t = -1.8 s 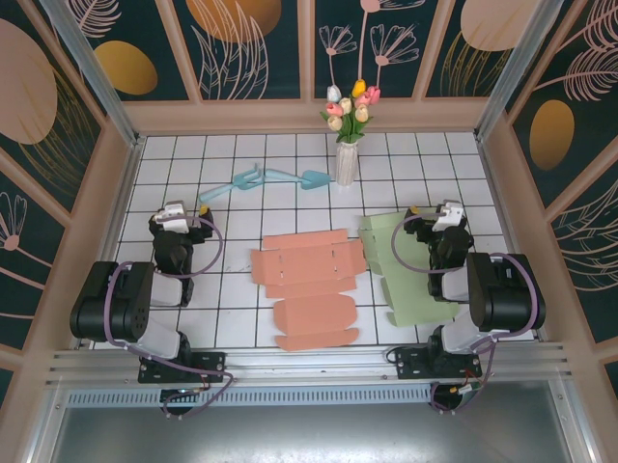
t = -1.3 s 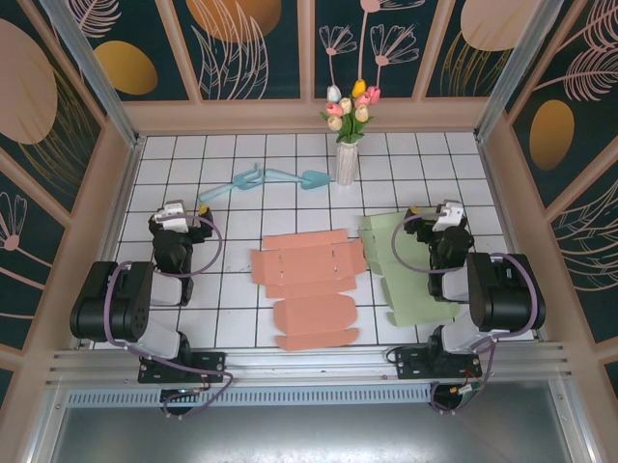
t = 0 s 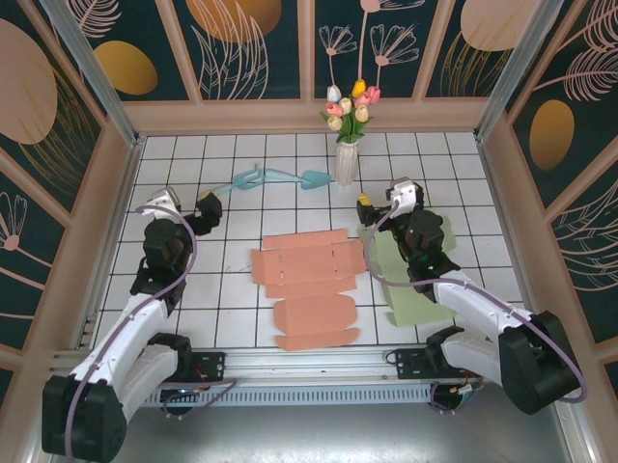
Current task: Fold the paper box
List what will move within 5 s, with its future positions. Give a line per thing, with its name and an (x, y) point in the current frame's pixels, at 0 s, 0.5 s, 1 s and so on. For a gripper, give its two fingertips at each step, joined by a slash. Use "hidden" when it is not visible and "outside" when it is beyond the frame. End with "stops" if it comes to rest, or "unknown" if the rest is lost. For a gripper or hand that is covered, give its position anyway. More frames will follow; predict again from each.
pink cardboard box blank: (310, 286) (310, 286) (310, 286) (309, 282) (306, 262) (303, 246) (302, 251) stops
robot's left gripper: (180, 203)/(210, 193) (230, 243)/(256, 238) (237, 257)/(258, 254) (253, 257)/(258, 256) (258, 234)/(259, 234) (248, 222)/(249, 223) (248, 227)/(249, 228) (249, 228)/(250, 228) (249, 229)/(250, 229) (248, 229)/(249, 229) (234, 218)/(241, 220)
robot's right gripper: (364, 194)/(400, 183) (353, 204)/(387, 188) (352, 206)/(385, 190) (350, 207)/(382, 190) (332, 191)/(361, 166) (313, 195)/(320, 168) (325, 203)/(325, 187) (328, 214)/(326, 198) (327, 212)/(326, 202) (327, 210)/(327, 205) (330, 205)/(330, 205)

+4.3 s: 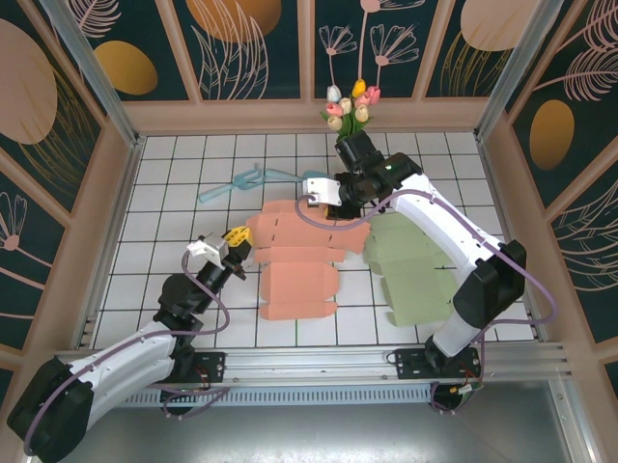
pink cardboard box blank: (302, 253) (300, 254) (304, 248) (308, 242) (313, 247) (310, 245) (305, 245) (307, 246) (309, 247) (311, 250) (315, 258)
green cardboard box blank: (413, 264) (413, 264) (413, 264) (413, 264) (413, 264) (413, 264) (413, 264) (414, 265) (415, 265) (418, 265) (426, 263)
robot's left gripper: (248, 229)/(249, 229) (244, 227)/(246, 228) (240, 205)/(245, 205) (267, 218)/(268, 218) (261, 203)/(262, 203) (273, 204)/(274, 203) (278, 206)/(279, 205) (254, 229)/(255, 229) (264, 235)/(264, 235) (277, 226)/(277, 226) (233, 234)/(236, 234)
robot's right gripper: (327, 213)/(326, 202) (327, 208)/(327, 208) (336, 197)/(336, 197) (336, 199)/(336, 199) (342, 212)/(342, 212) (336, 208)/(336, 207) (328, 208)/(328, 208) (337, 212)/(337, 212) (337, 207)/(337, 206) (337, 213)/(337, 212) (327, 216)/(327, 216)

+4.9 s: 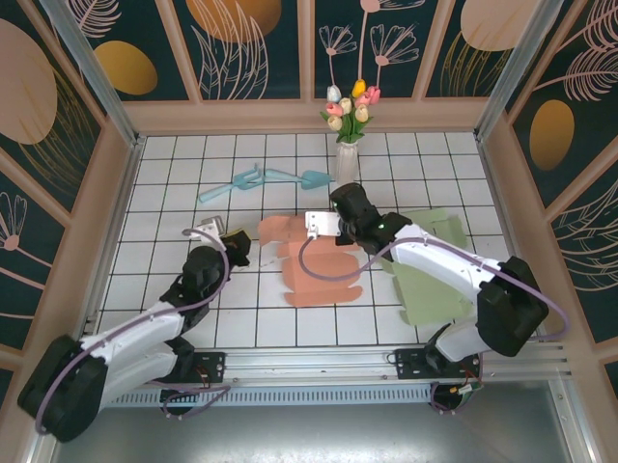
pink cardboard box blank: (317, 257) (306, 263) (301, 266) (304, 265) (310, 264) stops
robot's left gripper: (243, 231)/(246, 230) (217, 249)/(223, 247) (216, 253)/(224, 250) (232, 255)/(242, 254) (245, 254)/(255, 255) (253, 256)/(263, 258) (258, 258)/(269, 261) (246, 259)/(259, 259) (238, 255)/(250, 253) (225, 262)/(238, 257) (222, 273)/(237, 268)
robot's right gripper: (336, 215)/(336, 215) (307, 223)/(307, 222) (309, 233)/(309, 232) (308, 231)/(308, 231) (310, 227)/(310, 227) (313, 229)/(313, 228) stops

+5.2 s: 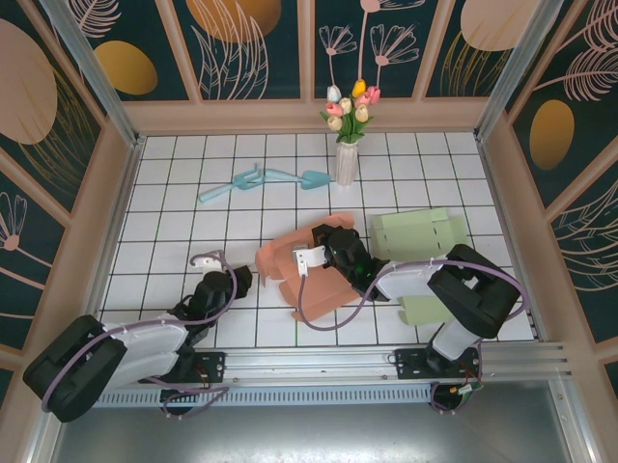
robot's left gripper: (231, 271)/(245, 268) (253, 271)/(266, 271) (260, 273)/(273, 274) (262, 271)/(276, 274) (261, 267)/(275, 270) (268, 276)/(282, 280) (268, 268)/(284, 271) (274, 261)/(290, 265) (273, 253)/(286, 255) (270, 247)/(283, 250) (274, 244)/(281, 246)

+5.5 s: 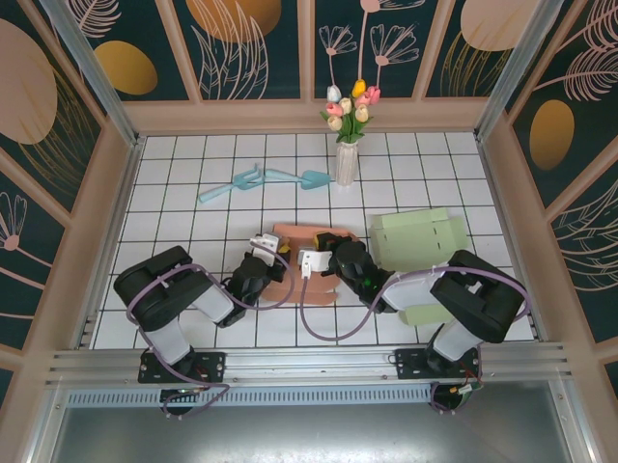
pink cardboard box blank: (304, 262) (305, 265) (306, 266) (305, 265) (302, 262) (302, 262) (302, 263) (302, 262) (302, 260) (298, 258) (296, 250)
robot's left gripper: (273, 241)/(286, 246) (267, 238)/(282, 245) (263, 241)/(280, 249) (272, 238)/(286, 244) (271, 233)/(280, 235) (263, 245)/(279, 252) (260, 247)/(277, 253) (272, 248)/(285, 254) (268, 239)/(272, 240) (258, 238)/(270, 238) (253, 233)/(270, 236)
robot's right gripper: (316, 237)/(316, 236) (316, 238)/(316, 237) (315, 237)/(315, 237) (314, 237)/(314, 237) (314, 237)/(314, 237) (314, 237)/(314, 236) (313, 237)/(314, 237) (313, 237)/(313, 237) (312, 236)/(312, 236) (309, 234)/(309, 234) (308, 225)/(308, 225)

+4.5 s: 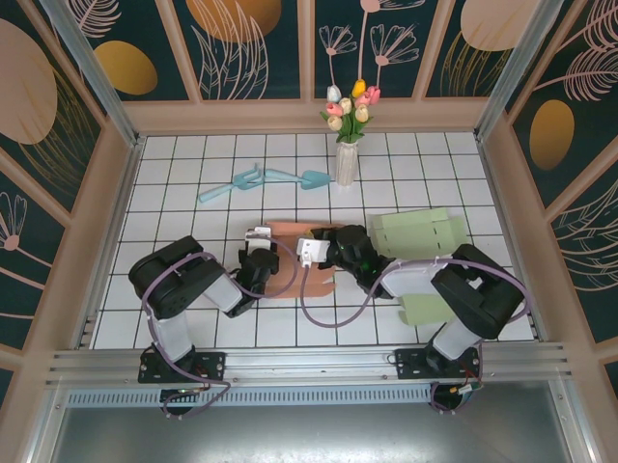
robot's left gripper: (259, 237)/(270, 238) (253, 234)/(270, 236) (253, 238)/(270, 241) (267, 227)/(268, 227) (267, 231)/(268, 231) (264, 238)/(265, 239) (260, 246)/(260, 246) (260, 248)/(261, 248) (265, 250)/(265, 250) stops
robot's right gripper: (309, 234)/(309, 234) (308, 225)/(308, 225) (307, 226)/(307, 226) (306, 226)/(306, 226) (307, 232)/(313, 222) (314, 214)/(329, 211) (302, 222)/(317, 223) (297, 225)/(309, 227) (327, 238)/(342, 239) (329, 245)/(344, 246) (317, 250)/(329, 250)

